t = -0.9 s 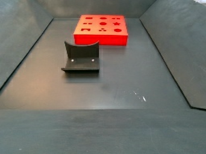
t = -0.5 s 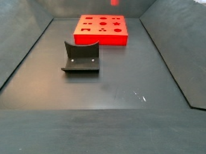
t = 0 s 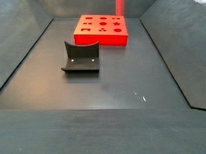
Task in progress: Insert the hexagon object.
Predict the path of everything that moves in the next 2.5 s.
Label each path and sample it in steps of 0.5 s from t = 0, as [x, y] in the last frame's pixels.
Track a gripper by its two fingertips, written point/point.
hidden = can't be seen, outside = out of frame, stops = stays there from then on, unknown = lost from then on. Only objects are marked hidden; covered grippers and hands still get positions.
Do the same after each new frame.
red hexagonal peg: [120, 6] [113, 11] [115, 12] [119, 14] [119, 15] [120, 17]
robot gripper: outside outside outside outside [115, 5]/[125, 5] [117, 10]/[126, 11]

